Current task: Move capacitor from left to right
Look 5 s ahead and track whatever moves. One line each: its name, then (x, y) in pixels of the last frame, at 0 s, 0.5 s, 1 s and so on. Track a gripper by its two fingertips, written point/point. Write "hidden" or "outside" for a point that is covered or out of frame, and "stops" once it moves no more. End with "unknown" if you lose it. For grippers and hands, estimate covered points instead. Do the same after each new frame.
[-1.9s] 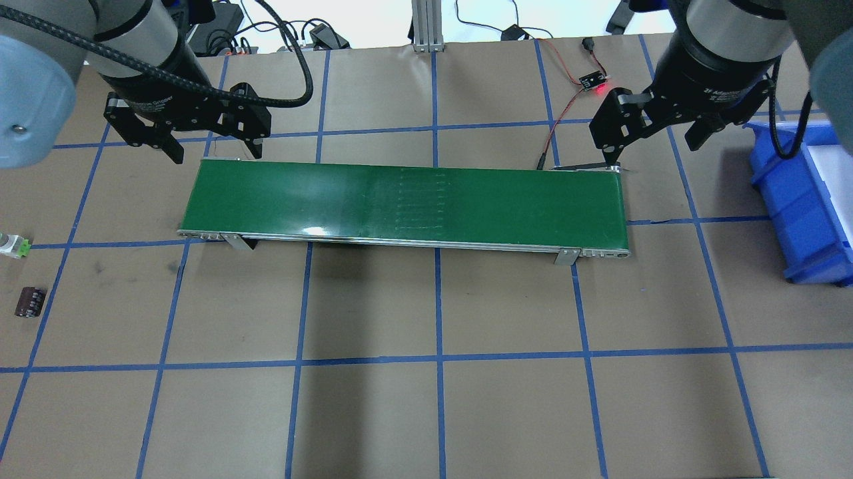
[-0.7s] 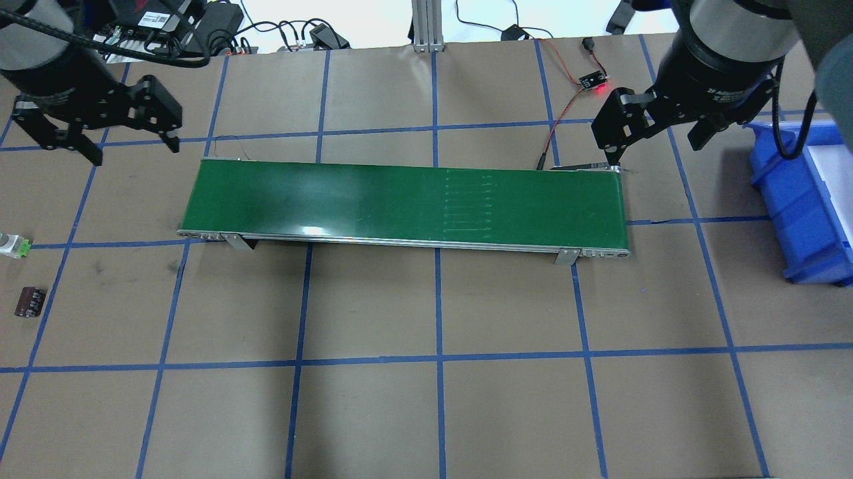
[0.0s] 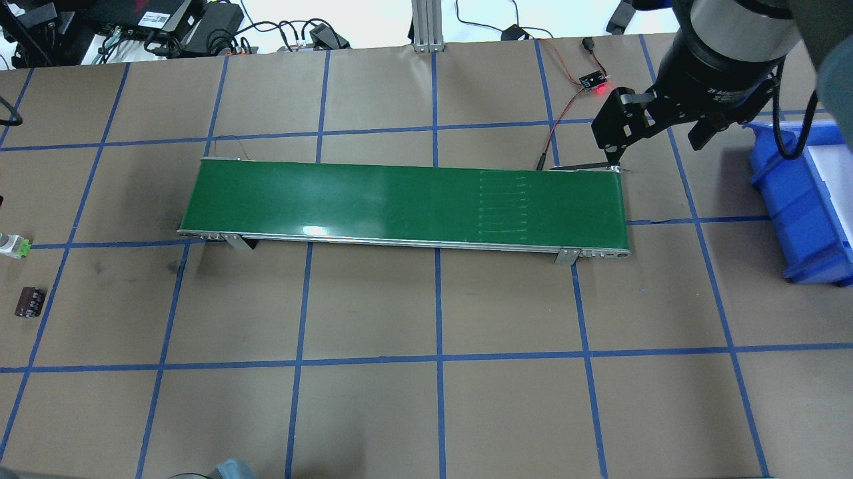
dark cylindrical capacitor: (29, 302) (29, 302) (29, 302) (29, 302) (29, 302) (29, 302) (29, 302) (27, 296) (41, 253) (131, 188) (203, 183)
robot's left gripper: outside outside outside/(30, 274) outside/(39, 291) (3, 291)/(44, 294) (6, 297)/(46, 298) (17, 302)/(43, 302) (15, 299)/(31, 299) (34, 255)/(49, 256) (127, 178)/(143, 181) (201, 179)/(217, 181)

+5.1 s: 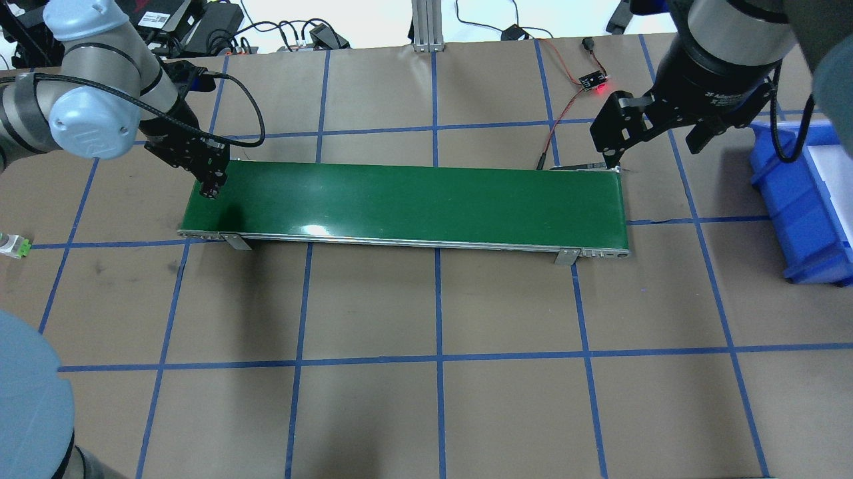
dark cylindrical capacitor: (212, 184) (221, 184) (231, 185) (237, 184) (237, 184) (245, 189) (263, 193) (286, 193) (310, 193) (330, 194) (354, 196)
robot's left gripper: (206, 181)/(222, 182) (214, 178)/(230, 180) (227, 179)/(243, 181) (230, 181)/(247, 182) (230, 182)/(247, 183) (232, 185)/(250, 186) (240, 189)/(272, 186) (247, 186)/(297, 180) (214, 161)/(274, 155) (184, 154)/(254, 148) (179, 135)/(251, 129)
robot's right gripper: (610, 161)/(686, 148) (610, 161)/(686, 148) (610, 161)/(686, 148) (610, 161)/(686, 149) (610, 161)/(687, 148) (608, 161)/(684, 148) (595, 160)/(665, 149) (570, 168)/(626, 163) (554, 184)/(602, 185) stops

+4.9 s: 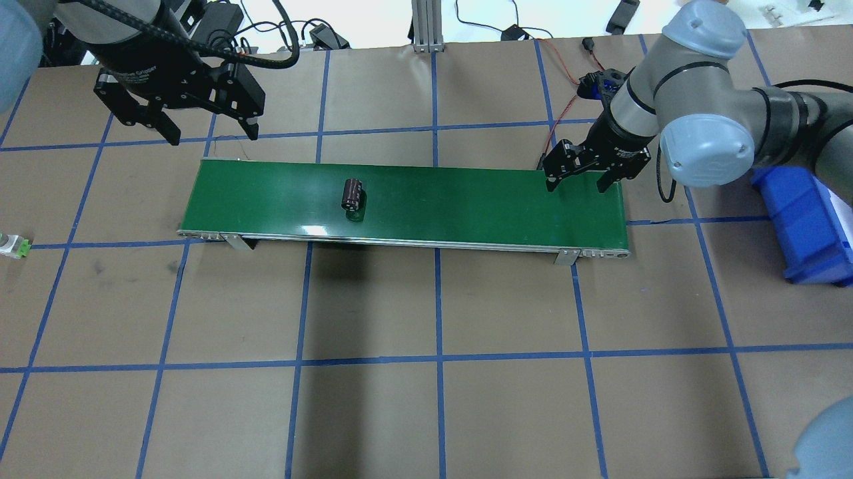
dark cylindrical capacitor: (352, 196) (374, 196) (400, 197) (425, 198) (447, 199) (470, 200) (495, 200) (521, 201) (545, 202) (574, 203) (608, 179)
robot's left gripper: (181, 139)/(252, 133) (176, 129)/(250, 123) (184, 127)/(258, 119) (188, 125)/(262, 117) stops
robot's right gripper: (551, 186)/(599, 187) (552, 187)/(599, 189) (550, 189)/(596, 191) (550, 191)/(597, 193) (550, 192)/(596, 194) (547, 195)/(593, 197) (546, 194)/(591, 197) (540, 193)/(586, 200) (533, 196)/(580, 203) (563, 207)/(588, 208) (592, 183)/(611, 182)

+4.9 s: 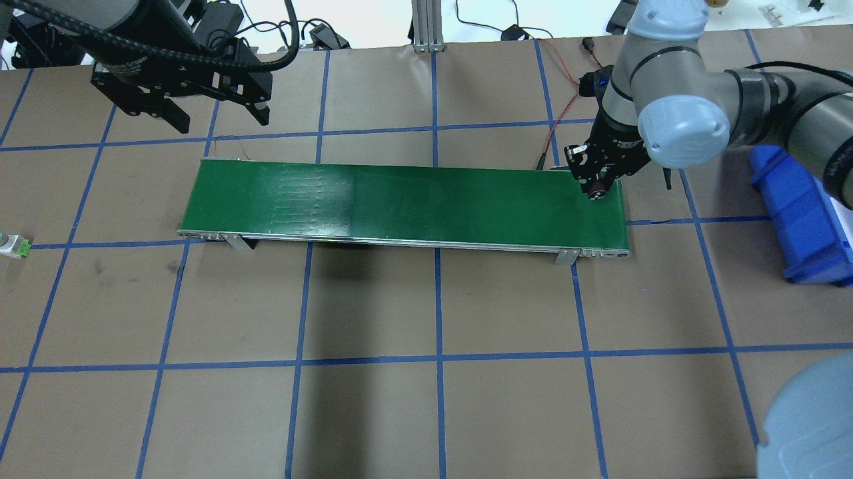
dark cylindrical capacitor: (594, 184) (709, 142) (850, 138) (850, 165) (851, 212) hidden hidden hidden hidden hidden hidden
robot's right gripper: (586, 188)/(604, 187) (697, 148)/(717, 143) (851, 146)/outside outside outside (852, 152)/outside (781, 125)/(839, 100) (690, 124)/(760, 105) (619, 130)/(695, 115) stops

